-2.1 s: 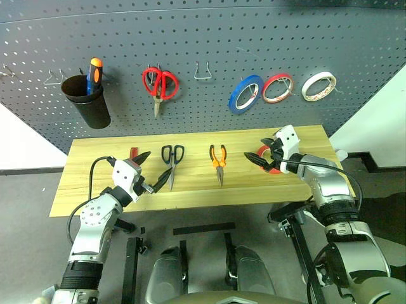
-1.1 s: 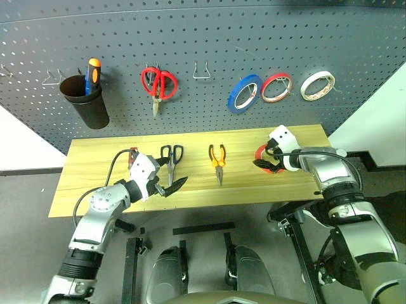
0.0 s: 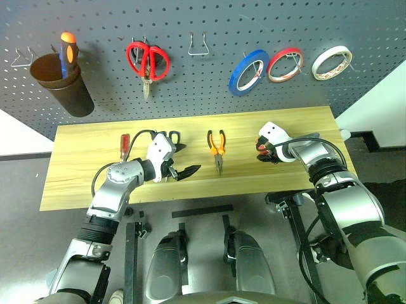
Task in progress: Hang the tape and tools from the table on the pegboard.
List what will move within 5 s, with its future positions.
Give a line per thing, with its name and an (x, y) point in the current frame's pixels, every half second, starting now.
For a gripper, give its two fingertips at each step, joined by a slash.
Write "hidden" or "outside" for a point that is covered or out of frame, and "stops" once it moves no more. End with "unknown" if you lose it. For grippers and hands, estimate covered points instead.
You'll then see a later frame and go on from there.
large red tape roll: (273, 145) (275, 138) (280, 125) (290, 94) (291, 80) (275, 88) (271, 88) (271, 88) (273, 86) (278, 79) (286, 61)
orange-handled pliers: (217, 151) (218, 151) (219, 152) (216, 156) (213, 161) (214, 161) (214, 161) (213, 161) (213, 160) (214, 156) (214, 147)
blue-handled scissors: (167, 152) (168, 152) (169, 152) (167, 158) (166, 163) (166, 163) (166, 163) (166, 163) (166, 161) (166, 157) (163, 149)
red-handled screwdriver: (123, 158) (125, 157) (126, 158) (126, 163) (125, 169) (126, 169) (126, 169) (126, 169) (126, 168) (125, 163) (118, 156)
left gripper: (187, 146)/(201, 165) (179, 141)/(194, 163) (171, 131)/(187, 157) (171, 111)/(187, 138) (180, 110)/(194, 138) (182, 112)/(196, 140) (173, 117)/(190, 141) (162, 127)/(182, 146) (154, 140)/(174, 155) (146, 148)/(167, 161) (147, 146)/(167, 159)
right gripper: (260, 143)/(256, 157) (266, 141)/(261, 150) (275, 133)/(268, 140) (282, 108)/(274, 118) (280, 93)/(272, 101) (266, 97)/(256, 107) (267, 100)/(251, 115) (263, 118)/(243, 135) (238, 136)/(222, 148) (216, 141)/(206, 150) (212, 137)/(205, 147)

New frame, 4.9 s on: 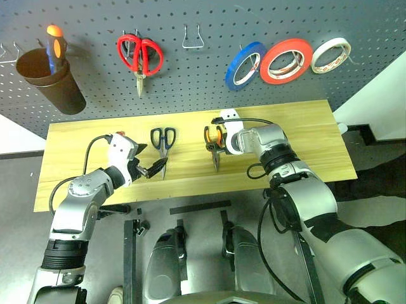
large red tape roll: (286, 61) (287, 59) (294, 61) (306, 69) (301, 82) (294, 87) (279, 93) stops
orange-handled pliers: (214, 147) (214, 146) (210, 144) (211, 142) (212, 122) (202, 84) (189, 29) (192, 27) (203, 35) (207, 60) (208, 65)
blue-handled scissors: (163, 149) (163, 148) (166, 147) (174, 147) (177, 154) (175, 158) (171, 163) stops
red-handled screwdriver: (119, 156) (117, 155) (121, 153) (131, 151) (135, 156) (134, 161) (131, 167) stops
left gripper: (147, 145)/(168, 158) (144, 149)/(164, 163) (140, 151)/(161, 164) (130, 142)/(154, 155) (126, 130)/(151, 145) (126, 120)/(153, 137) (104, 86)/(135, 104) (105, 91)/(136, 108) (105, 90)/(136, 104) (106, 92)/(138, 105) (111, 111)/(139, 120)
right gripper: (214, 139)/(206, 147) (206, 131)/(200, 146) (207, 141)/(203, 148) (210, 141)/(204, 147) (211, 123)/(205, 129) (202, 85)/(196, 94) (185, 25)/(177, 30) (188, 23)/(180, 27) (200, 35)/(192, 39) (207, 46)/(190, 58) (227, 44)/(206, 58)

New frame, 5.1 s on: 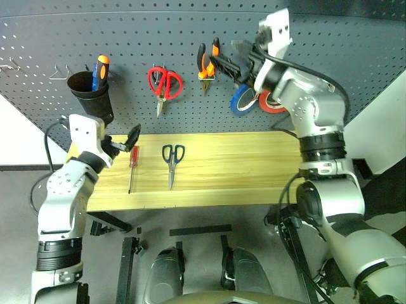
large red tape roll: (280, 94) (281, 92) (284, 87) (289, 79) (293, 71) (295, 66) (291, 69) (287, 81) (285, 84) (284, 86) (282, 86)
orange-handled pliers: (207, 65) (207, 63) (207, 56) (207, 47) (207, 38) (206, 32) (204, 35) (206, 47) (207, 52) (207, 56) (206, 56)
blue-handled scissors: (173, 163) (172, 162) (172, 158) (169, 153) (166, 149) (163, 145) (158, 137) (151, 116) (157, 102) (161, 90) (159, 86)
red-handled screwdriver: (133, 167) (133, 166) (132, 162) (130, 158) (127, 154) (125, 152) (125, 154) (128, 159) (130, 161) stops
left gripper: (112, 116)/(140, 124) (131, 143)/(159, 148) (146, 160)/(172, 163) (152, 157)/(170, 159) (157, 154)/(168, 154) (160, 152)/(166, 152) (154, 149)/(160, 150) (146, 132)/(155, 134) (152, 119)/(160, 121) (157, 106)/(164, 109) (152, 98)/(161, 101)
right gripper: (232, 42)/(210, 56) (228, 97)/(215, 113) (223, 128)/(218, 149) (223, 128)/(218, 149) (223, 128)/(219, 149) (224, 126)/(220, 146) (228, 109)/(223, 130) (230, 90)/(228, 113) (235, 83)/(230, 106) (239, 78)/(233, 102) (241, 82)/(235, 106)

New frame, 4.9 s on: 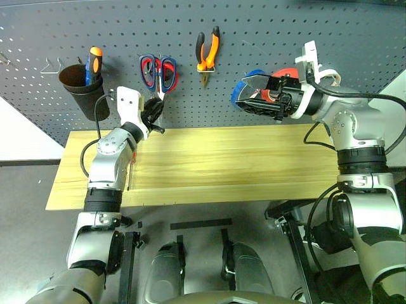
large red tape roll: (283, 86) (280, 87) (282, 88) (292, 73) (301, 63) (301, 62) (302, 61) (302, 60) (304, 62) (304, 68) (291, 85)
orange-handled pliers: (206, 56) (204, 57) (206, 58) (207, 38) (209, 27) (209, 25) (209, 24) (209, 23) (212, 25) (217, 32) (215, 52)
blue-handled scissors: (159, 85) (160, 89) (162, 89) (157, 73) (155, 64) (155, 63) (154, 62) (153, 61) (155, 61) (161, 65) (166, 82)
red-handled screwdriver: (131, 163) (130, 163) (131, 163) (127, 155) (128, 146) (129, 145) (131, 144) (132, 143) (132, 143) (135, 130) (74, 29)
left gripper: (157, 98)/(163, 101) (132, 101)/(154, 103) (99, 155)/(123, 158) (99, 145)/(122, 146) (110, 131)/(128, 133) (117, 132)/(132, 133) (124, 132)/(135, 133) (129, 132)/(138, 132) (132, 127)/(141, 128) (135, 111)/(145, 115) (65, 0)/(75, 0)
right gripper: (242, 79)/(235, 103) (239, 95)/(235, 118) (206, 122)/(199, 141) (187, 126)/(180, 147) (181, 123)/(174, 145) (185, 124)/(178, 145) (189, 124)/(182, 146) (192, 124)/(186, 146) (199, 109)/(193, 131) (203, 91)/(198, 115) (207, 70)/(203, 96)

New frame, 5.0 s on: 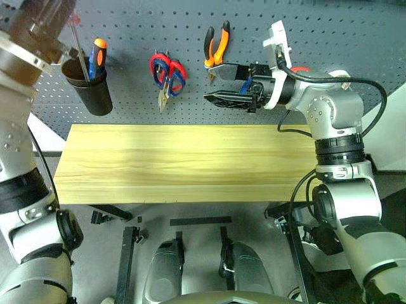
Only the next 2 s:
large red tape roll: (291, 85) (284, 87) (283, 87) (282, 88) (278, 91)
orange-handled pliers: (215, 52) (209, 58) (208, 58) (207, 59) (204, 61)
blue-handled scissors: (166, 82) (162, 86) (162, 87) (161, 87) (159, 90)
red-handled screwdriver: (74, 29) (55, 25) (68, 53) (82, 70) (81, 73)
left gripper: (65, 0)/(75, 0) (39, 0)/(51, 0) (45, 18)/(70, 26) (82, 60)/(111, 79) (143, 135)/(158, 156)
right gripper: (207, 70)/(203, 96) (213, 70)/(208, 96) (217, 76)/(212, 103) (229, 84)/(223, 110) (246, 118)/(239, 137)

